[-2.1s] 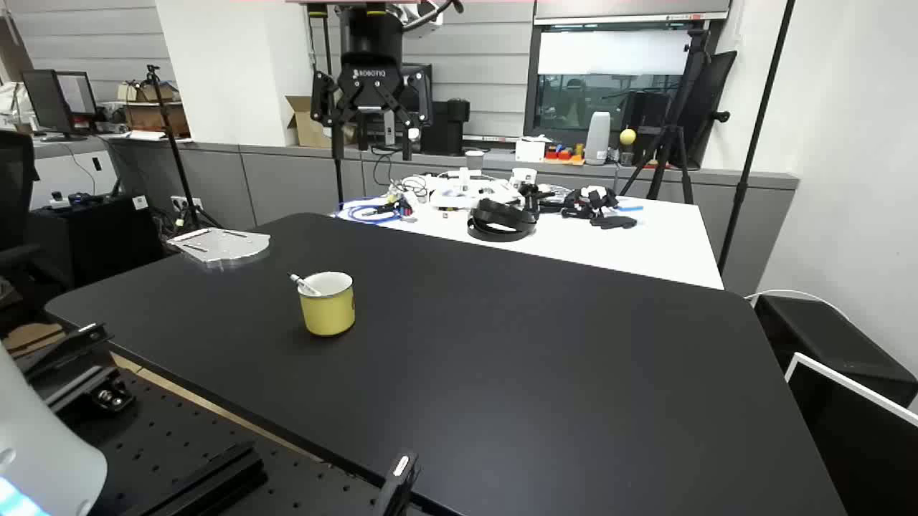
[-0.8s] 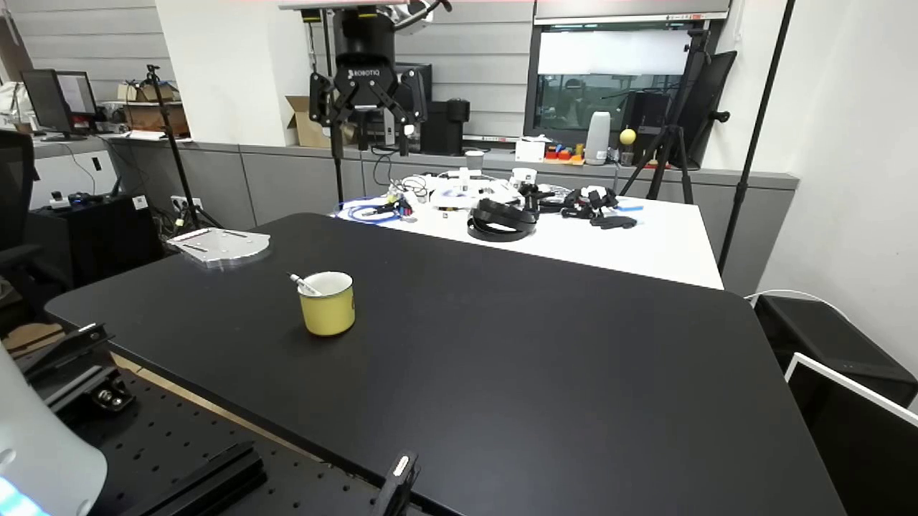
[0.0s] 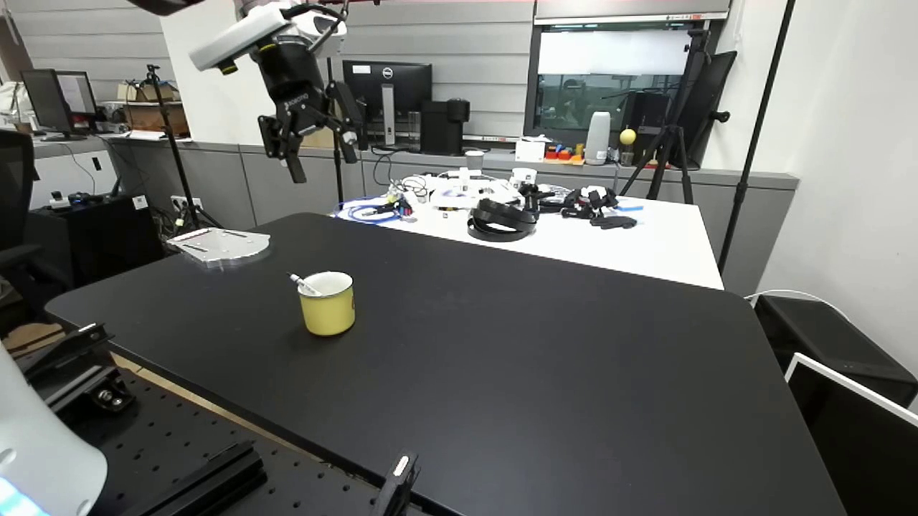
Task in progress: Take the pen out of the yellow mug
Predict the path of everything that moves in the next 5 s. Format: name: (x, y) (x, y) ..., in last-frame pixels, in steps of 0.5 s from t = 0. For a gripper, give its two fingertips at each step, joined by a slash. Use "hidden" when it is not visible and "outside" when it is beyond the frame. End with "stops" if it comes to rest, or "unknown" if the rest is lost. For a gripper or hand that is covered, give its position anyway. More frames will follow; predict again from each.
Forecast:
gripper: (352, 163)/(306, 181) (322, 175)/(279, 194) (317, 192)/(274, 208) (316, 209)/(273, 225) (316, 208)/(273, 224) (316, 208)/(273, 224) (312, 215)/(269, 231) (312, 233)/(268, 251) (314, 241)/(272, 261) (320, 248)/(279, 268) (322, 252)/(283, 272)

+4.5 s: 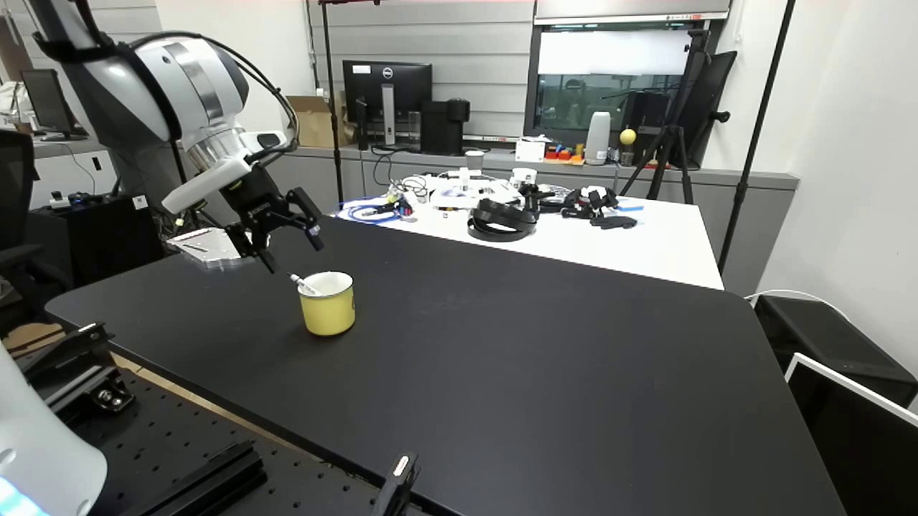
gripper: (320, 249)/(279, 269) (322, 252)/(283, 272) (325, 255)/(286, 275) (324, 265)/(297, 278) (316, 274)/(308, 278) (322, 271)/(297, 283) (321, 269)/(283, 286) (320, 270)/(282, 287) (324, 262)/(285, 279) (322, 266)/(295, 278) (313, 271)/(306, 274)

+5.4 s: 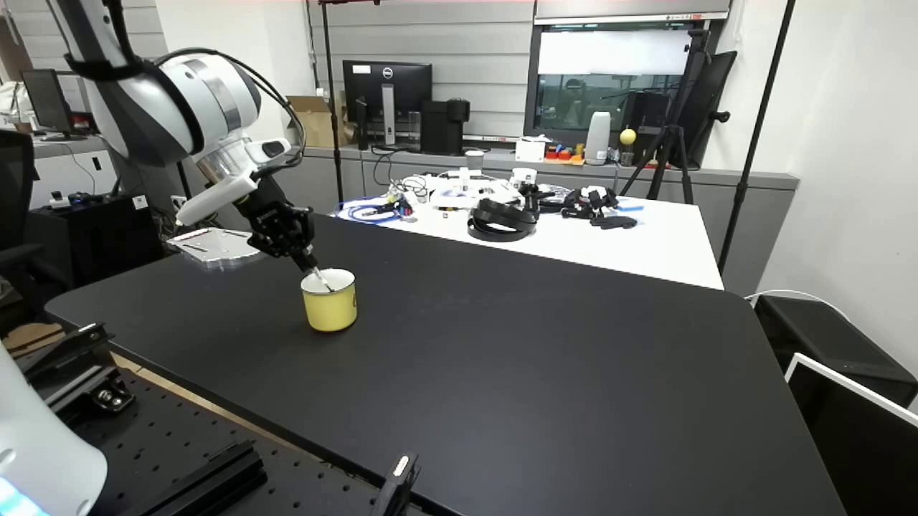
white and black pen: (327, 285) (330, 264) (332, 236) (347, 212) (376, 201) (421, 228) (450, 275) (464, 325) (475, 350) (483, 362) (490, 369)
gripper: (314, 264)/(309, 267) (318, 243)/(313, 245) (322, 212)/(317, 214) (332, 183)/(327, 185) (364, 173)/(359, 175) (412, 194)/(406, 197) (450, 243)/(443, 244) (472, 299)/(465, 297) (492, 326)/(485, 322) (501, 341)/(494, 337) (510, 346)/(504, 343)

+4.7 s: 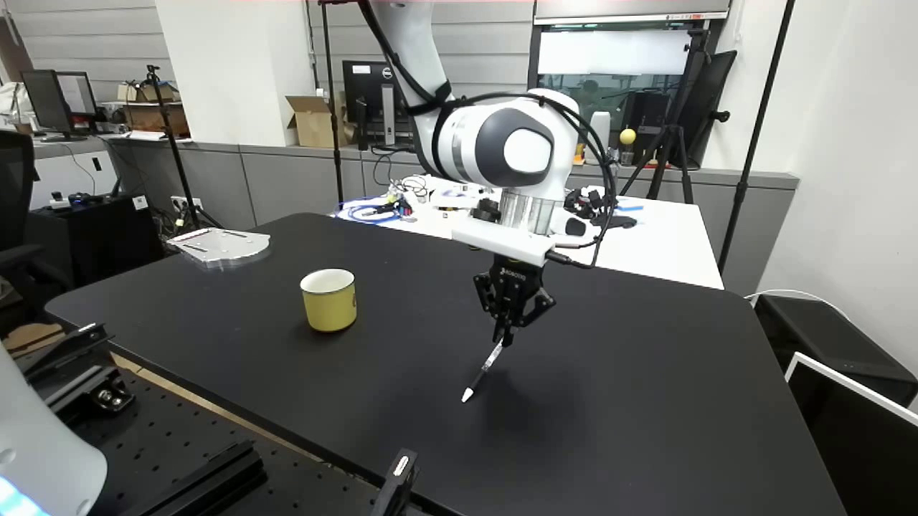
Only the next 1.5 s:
white and black pen: (486, 367) (494, 372) (502, 376) (508, 380)
gripper: (507, 343)/(500, 340) (510, 349)/(502, 346) (524, 345)/(492, 333) (532, 323)/(486, 309)

